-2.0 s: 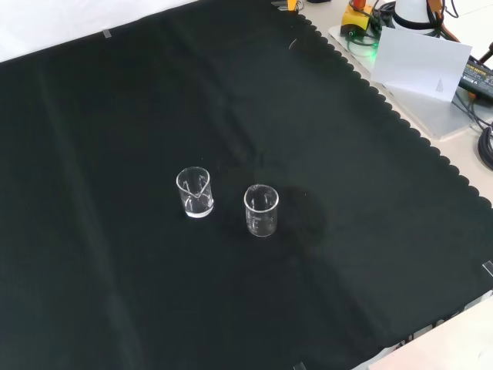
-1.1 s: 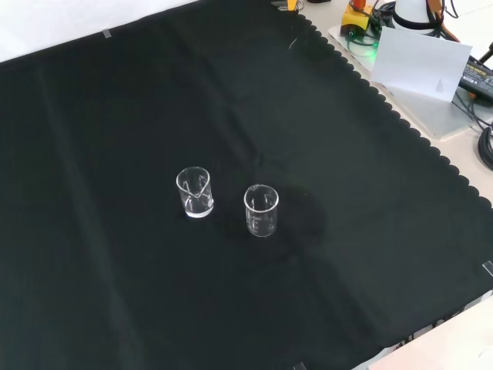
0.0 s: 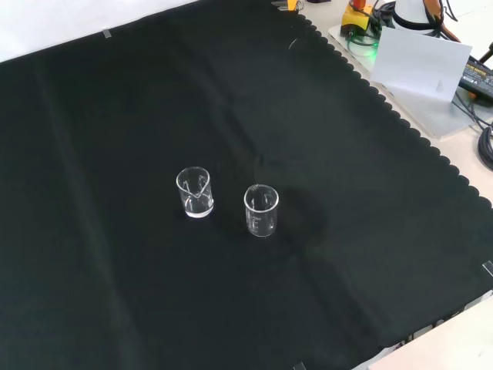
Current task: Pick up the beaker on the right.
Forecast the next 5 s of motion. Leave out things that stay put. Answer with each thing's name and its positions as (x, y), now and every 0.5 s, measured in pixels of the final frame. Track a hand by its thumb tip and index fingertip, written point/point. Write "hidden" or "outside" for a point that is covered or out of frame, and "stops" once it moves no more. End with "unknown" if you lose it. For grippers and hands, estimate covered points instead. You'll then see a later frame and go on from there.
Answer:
white robot hand: outside outside (195, 48)/(144, 37) (186, 87)/(132, 80) (181, 126)/(127, 125) (191, 139)/(137, 145) (203, 133)/(149, 145) (212, 139)/(159, 152) (219, 147)/(166, 160) (217, 158)/(164, 170) (213, 165)/(162, 176)

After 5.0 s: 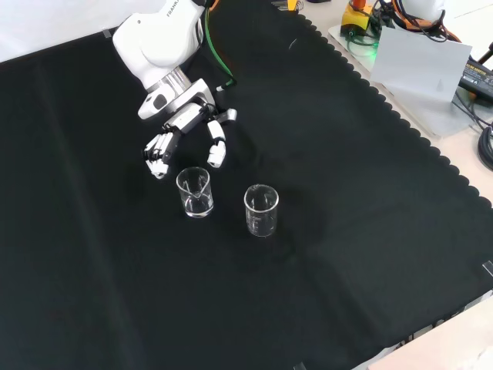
white robot hand: (213, 165)/(162, 176) (214, 170)/(163, 182) (214, 174)/(163, 188) (214, 179)/(164, 193) (215, 182)/(165, 197) (215, 185)/(167, 201) (216, 187)/(169, 204) (216, 190)/(170, 207) (216, 192)/(170, 209) (216, 194)/(171, 211) (220, 194)/(184, 207)

